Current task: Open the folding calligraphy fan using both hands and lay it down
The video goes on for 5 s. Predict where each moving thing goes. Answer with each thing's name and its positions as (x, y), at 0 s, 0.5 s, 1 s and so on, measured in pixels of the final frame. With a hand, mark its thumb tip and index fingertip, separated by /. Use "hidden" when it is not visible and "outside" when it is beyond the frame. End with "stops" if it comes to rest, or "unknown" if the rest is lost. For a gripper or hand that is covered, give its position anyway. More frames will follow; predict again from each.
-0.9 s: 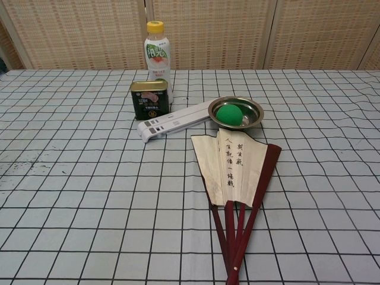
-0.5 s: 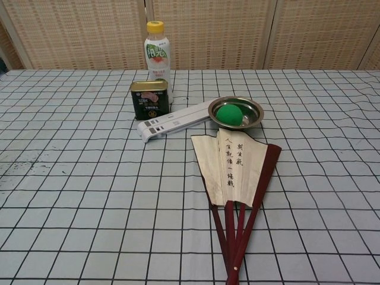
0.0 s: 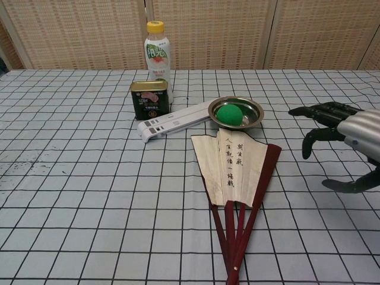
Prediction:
folding calligraphy fan: (234, 189) (234, 189) (233, 188) (228, 186) (198, 166) (144, 118) (90, 104) (82, 104) (101, 97) (108, 83) (137, 92)
left robot hand: outside outside outside outside outside (43, 160)/(46, 125) (71, 153)/(66, 128) (88, 138)/(76, 123) (66, 130)/(61, 110) (38, 107)/(39, 89) (9, 103)/(13, 84)
right robot hand: (323, 183)/(306, 158) (276, 197)/(260, 176) (262, 194)/(249, 179) (254, 180)/(245, 171) (232, 130)/(227, 123) (184, 90)/(183, 79) (130, 82)/(130, 69) (114, 85)/(115, 72) (120, 73)/(122, 57) (149, 48)/(150, 30) (200, 42)/(202, 21)

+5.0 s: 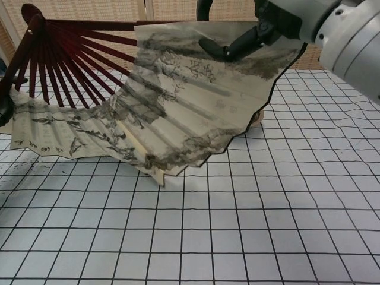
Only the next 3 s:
folding calligraphy fan: (137, 92) (141, 89) (129, 82) (126, 115) (118, 165) (99, 200) (102, 196)
left robot hand: (9, 103)/(13, 84) (13, 87)/(12, 69) (25, 92)/(16, 70) (17, 136)/(21, 102) (2, 178)/(13, 137) (0, 195)/(10, 159) (0, 185)/(10, 148)
right robot hand: (200, 42)/(202, 21) (210, 37)/(210, 14) (202, 56)/(200, 38) (229, 103)/(205, 67) (279, 161)/(234, 107) (316, 188)/(266, 133) (339, 185)/(289, 125)

